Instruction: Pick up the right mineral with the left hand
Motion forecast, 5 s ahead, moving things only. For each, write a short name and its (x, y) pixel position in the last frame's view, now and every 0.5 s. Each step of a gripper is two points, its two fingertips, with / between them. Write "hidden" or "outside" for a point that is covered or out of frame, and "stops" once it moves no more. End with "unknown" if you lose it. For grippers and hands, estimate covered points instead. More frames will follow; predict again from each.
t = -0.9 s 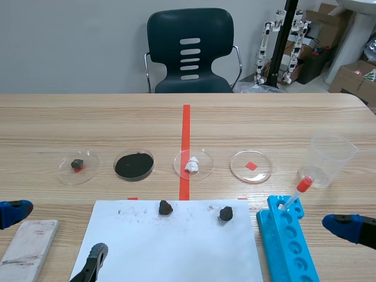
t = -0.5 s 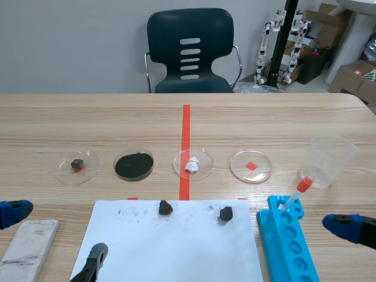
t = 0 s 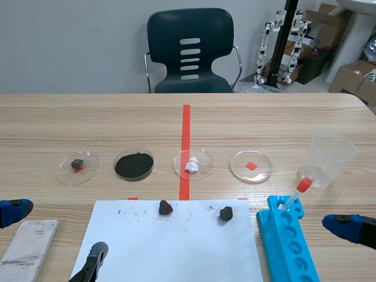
dark mineral rock: (226, 214) (226, 214) (226, 214) (226, 214) (226, 214) (226, 214) (226, 214) (227, 213) (227, 213) (223, 202) (185, 182)
robot's left gripper: (29, 210)/(94, 244) (76, 209)/(131, 236) (163, 189)/(211, 223) (202, 188)/(243, 220) (213, 196)/(252, 228) (204, 196)/(240, 225) (212, 200)/(239, 221) (219, 207)/(236, 220) (225, 211)/(231, 216) (225, 211)/(231, 215) (200, 174)/(206, 178)

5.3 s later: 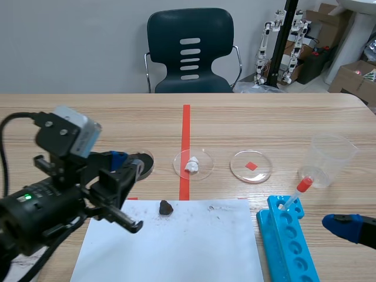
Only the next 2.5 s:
dark mineral rock: (130, 162) (102, 193) (73, 225) (61, 237) stops
robot's left gripper: (131, 160)/(138, 164) (68, 215)/(78, 221) (56, 234)/(66, 240) stops

